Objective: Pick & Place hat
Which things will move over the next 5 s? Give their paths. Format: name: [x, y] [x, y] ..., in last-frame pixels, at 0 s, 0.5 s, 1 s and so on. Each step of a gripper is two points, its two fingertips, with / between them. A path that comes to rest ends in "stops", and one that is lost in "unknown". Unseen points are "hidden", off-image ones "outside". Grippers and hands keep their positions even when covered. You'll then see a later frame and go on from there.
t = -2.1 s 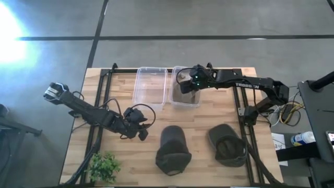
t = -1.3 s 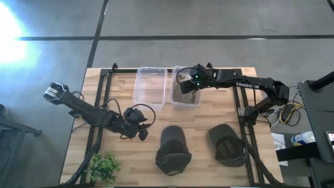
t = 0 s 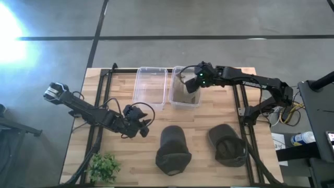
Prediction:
dark grey baseball cap: [173, 151] [173, 151] [172, 152] [169, 155] [158, 141] [155, 135] [157, 139] [155, 144] [149, 141] [148, 140] [153, 149]
robot's left gripper: [148, 115]/[151, 119] [151, 122]/[154, 126] [156, 133]/[159, 137] [159, 151]/[161, 155] [151, 141]/[155, 144] [153, 133]/[157, 137] [162, 135]/[166, 138] [146, 148]/[147, 154] [153, 134]/[152, 140] [151, 124]/[155, 127] [163, 132]/[166, 135]
robot's right gripper: [189, 84]/[195, 82] [194, 100]/[199, 97] [189, 133]/[193, 128] [180, 151]/[183, 145] [174, 161]/[176, 155] [170, 141]/[174, 136] [178, 131]/[182, 126] [180, 133]/[183, 128] [181, 138]/[185, 133] stops

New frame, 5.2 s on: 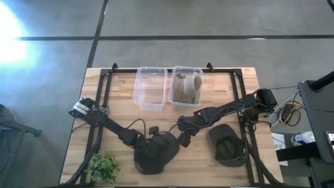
dark grey baseball cap: [156, 153] [154, 154] [152, 154] [154, 152] [161, 139] [160, 112] [165, 77] [160, 81] [155, 85] [152, 87] [152, 87]
robot's left gripper: [168, 141]/[169, 147] [158, 135]/[159, 141] [155, 147]/[156, 153] [159, 148]/[161, 153] [163, 135]/[164, 141] [148, 114]/[149, 120] [132, 96]/[132, 102] [134, 99]/[135, 104] [139, 103]/[140, 109] [141, 109]/[143, 114] [148, 117]/[151, 122]
robot's right gripper: [181, 140]/[185, 135] [175, 143]/[179, 140] [177, 143]/[181, 140] [171, 147]/[173, 144] [170, 145]/[170, 144] [168, 124]/[168, 124] [167, 88]/[167, 88] [155, 91]/[156, 91] [158, 86]/[161, 84] [182, 97]/[185, 91] [216, 132]/[220, 126]

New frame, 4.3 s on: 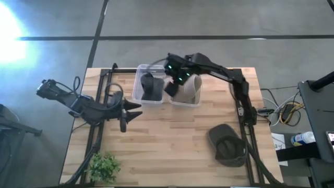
black baseball cap: [228, 146] [228, 146] [228, 146] [228, 146] [229, 144] [208, 124] [173, 92] [153, 76] [152, 81] [152, 84] [153, 87]
robot's left gripper: [140, 105]/[141, 111] [147, 115]/[149, 120] [149, 117]/[151, 123] [149, 118]/[151, 123] [149, 118]/[151, 123] [150, 117]/[152, 123] [137, 115]/[136, 121] [130, 102]/[129, 109] [131, 105]/[131, 111] [131, 103]/[132, 108] [138, 107]/[139, 113]
robot's right gripper: [169, 89]/[173, 84] [204, 118]/[207, 112] [213, 147]/[218, 142] [208, 145]/[214, 141] [212, 140]/[214, 138] [191, 134]/[191, 134] [176, 82]/[176, 82] [154, 56]/[154, 56] [153, 68]/[153, 68] [155, 82]/[155, 82] [154, 87]/[156, 86]

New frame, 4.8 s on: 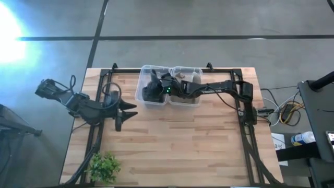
robot's left gripper: [135, 105]/[136, 111] [141, 109]/[142, 115] [145, 112]/[146, 117] [143, 108]/[142, 113] [134, 107]/[133, 111] [132, 109]/[131, 112] stops
robot's right gripper: [154, 87]/[155, 87] [155, 87]/[159, 84] [175, 98]/[177, 92] [199, 102]/[202, 98] [206, 105]/[207, 101] [211, 107]/[212, 103] [210, 112]/[211, 108] [212, 110]/[213, 107] [212, 105]/[213, 102] [213, 102]/[214, 99] [213, 103]/[214, 99]

